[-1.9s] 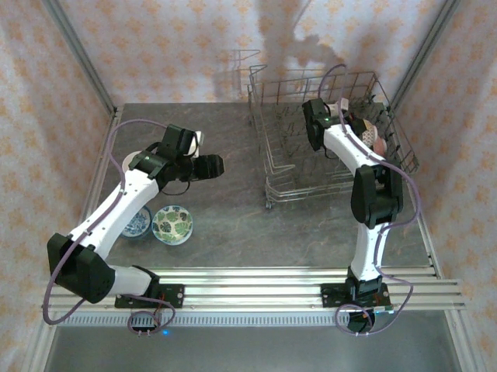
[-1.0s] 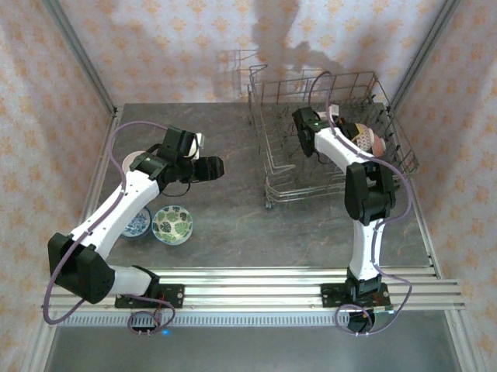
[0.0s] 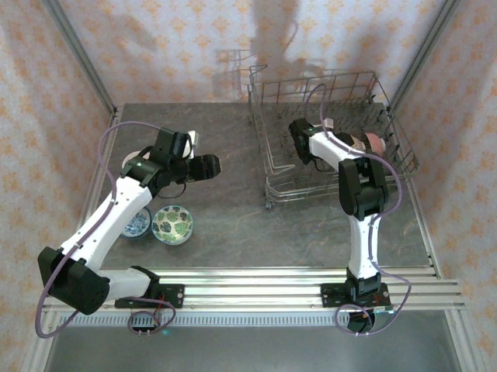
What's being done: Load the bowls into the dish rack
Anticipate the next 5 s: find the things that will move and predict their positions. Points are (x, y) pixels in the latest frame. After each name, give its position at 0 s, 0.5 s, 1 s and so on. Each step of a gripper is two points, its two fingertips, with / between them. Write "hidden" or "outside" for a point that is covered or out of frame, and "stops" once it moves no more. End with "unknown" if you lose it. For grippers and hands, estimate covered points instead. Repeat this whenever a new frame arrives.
green leaf-patterned bowl: (172, 226) (172, 226) (172, 226) (173, 225) (174, 225) (176, 224) (182, 222) (188, 220) (191, 218) (191, 217) (192, 210)
cream bowl: (172, 228) (172, 228) (172, 228) (173, 228) (174, 227) (176, 226) (182, 224) (188, 222) stops
robot's left gripper: (199, 170)/(217, 166) (192, 176)/(211, 172) (162, 194)/(186, 186) (144, 227)/(167, 216) (150, 229)/(169, 221) (157, 229)/(169, 225) (167, 226)/(173, 223) (171, 224)/(175, 222) (174, 222)/(175, 222) (174, 220)/(174, 220) (173, 218)/(174, 218)
robot's right gripper: (350, 147)/(354, 143) (348, 149)/(367, 137) (340, 159)/(369, 150) (329, 164)/(360, 161) (323, 170)/(354, 167) stops

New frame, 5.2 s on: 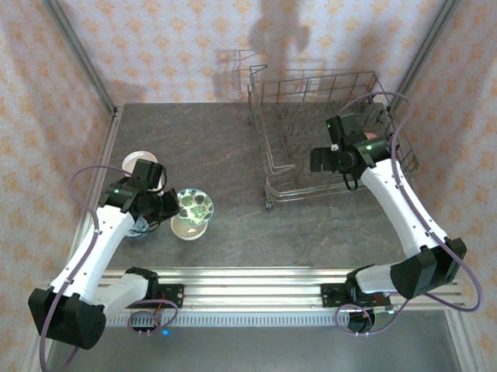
green leaf-patterned bowl: (193, 207) (213, 186) (233, 164) (254, 141) (255, 141) (257, 140) (259, 141) (274, 133) (319, 127) hidden (346, 133)
robot's left gripper: (176, 211)/(176, 211) (194, 173)/(194, 173) (225, 144)/(225, 144) (235, 141)/(235, 141) (236, 141)/(236, 141) (237, 142)/(237, 141) (237, 143)/(242, 142) (232, 140)/(246, 137) (213, 149)/(230, 146) (206, 165)/(221, 161) (203, 167)/(219, 164)
robot's right gripper: (319, 162)/(349, 162) (295, 136)/(320, 136) (267, 140)/(286, 138) (265, 147)/(279, 146) (268, 142)/(275, 143) (274, 142)/(277, 142) (278, 140)/(278, 140) (285, 137)/(285, 137) (338, 120)/(338, 120) (364, 125)/(364, 125) (350, 129)/(350, 129)

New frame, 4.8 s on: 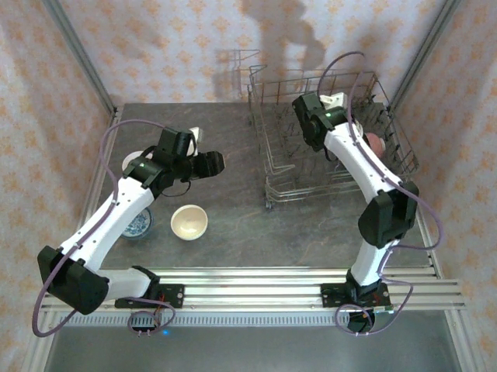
green leaf-patterned bowl: (349, 133) (342, 135) (336, 137) (335, 136) (336, 135) (337, 136) (339, 137) (341, 139) (341, 140) (339, 146) (338, 151)
robot's left gripper: (205, 166)/(221, 162) (200, 167)/(216, 164) (199, 170)/(215, 167) (198, 171)/(214, 168) (195, 172)/(212, 169) (198, 173)/(214, 170) (203, 175)/(218, 171) stops
robot's right gripper: (354, 128)/(354, 128) (345, 131)/(345, 131) (337, 132)/(337, 132) (332, 136)/(332, 136) (334, 131)/(334, 131) (345, 126)/(345, 126) (344, 127)/(344, 127) (339, 132)/(339, 132) (337, 133)/(337, 133) (333, 139)/(337, 133) (329, 144)/(334, 137)

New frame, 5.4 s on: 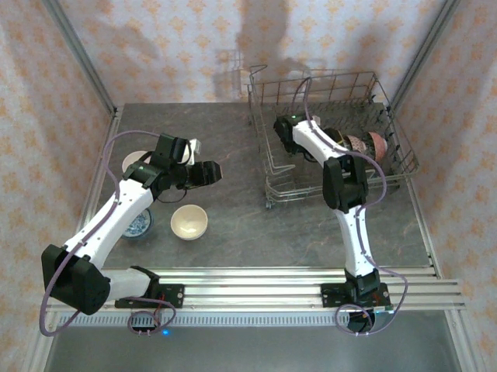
cream bowl: (189, 222) (189, 222) (189, 222) (189, 222) (193, 220) (198, 207) (211, 172) (235, 146) (249, 145) (253, 146) (255, 145)
robot's left gripper: (204, 179)/(220, 174) (194, 183)/(211, 179) (165, 214)/(183, 205) (166, 234)/(181, 226) (176, 229)/(180, 227) (183, 220)/(184, 219) (195, 163)/(195, 163) (221, 147)/(221, 147) (232, 142)/(232, 142) stops
robot's right gripper: (333, 148)/(341, 140) (327, 143)/(347, 133) (323, 160)/(349, 154) (322, 167)/(349, 163) (318, 170)/(345, 166) (308, 161)/(336, 158) (284, 136)/(311, 131) (262, 137)/(286, 130) (265, 138)/(282, 133) (271, 136)/(278, 135) (273, 139)/(273, 139)

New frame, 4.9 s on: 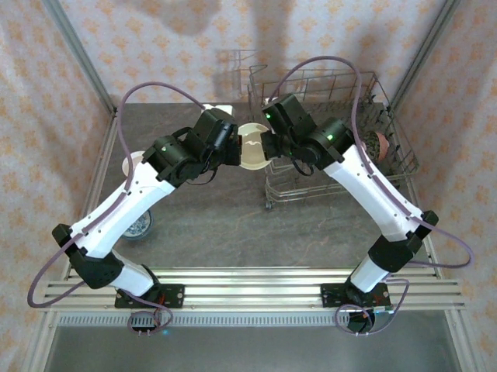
green leaf-patterned bowl: hidden hidden hidden (338, 157) (338, 157) (338, 157) (338, 157) (338, 157) (333, 159) (327, 164) (327, 166)
cream bowl: (253, 146) (261, 142) (284, 138) (318, 134) (327, 131) (334, 129) hidden hidden hidden hidden hidden
pink bowl with dark patterned interior: (375, 146) (375, 146) (375, 146) (375, 146) (375, 146) (375, 146) (375, 146) (375, 146) (369, 147) (362, 150) (360, 150)
grey wire dish rack: (329, 138) (329, 138) (329, 138) (329, 138) (329, 138) (329, 138) (329, 138) (329, 138) (323, 141) (314, 147) (312, 150)
robot's left gripper: (232, 143)/(232, 143) (221, 138)/(237, 137) (195, 153)/(212, 150) (217, 175)/(233, 174) (234, 184)/(249, 182) (240, 140)/(255, 136) (256, 124)/(272, 119) (257, 133)/(266, 130) (257, 135)/(260, 133) (250, 146)/(252, 145) (248, 147)/(261, 138)
robot's right gripper: (273, 139)/(273, 139) (281, 136)/(281, 136) (330, 113)/(330, 113) (338, 125)/(338, 125) (344, 123)/(344, 123) (345, 128)/(345, 128) (346, 140)/(346, 140) (348, 139)/(348, 139) (346, 142)/(346, 142) (344, 138)/(344, 138) (346, 136)/(346, 136)

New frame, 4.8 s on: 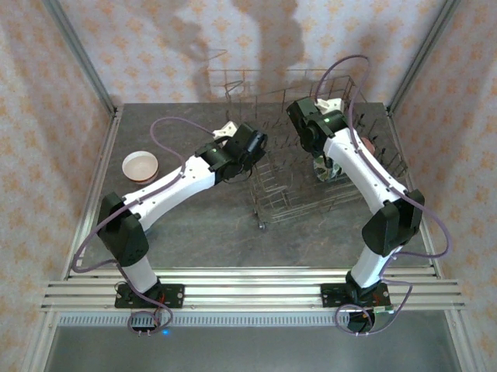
cream bowl: hidden hidden hidden hidden (321, 154) (321, 154) (320, 154) (319, 152) (320, 146) (323, 142) (324, 142)
robot's left gripper: (250, 152)/(254, 149) (246, 147)/(261, 138) (247, 152)/(261, 147) (246, 152)/(261, 147) (237, 157)/(253, 151) (242, 159)/(255, 152) (247, 159)/(256, 154) (249, 159)/(253, 155) (249, 162)/(253, 158) (249, 167)/(255, 159) (230, 161)/(250, 139)
robot's right gripper: (344, 135)/(344, 135) (347, 138)/(347, 138) (346, 141)/(346, 141) (343, 144)/(343, 144) (341, 148)/(341, 148) (340, 149)/(340, 149) (339, 149)/(339, 149) (338, 149)/(338, 149) (341, 137)/(341, 137) (338, 139)/(338, 139) (336, 142)/(336, 142)

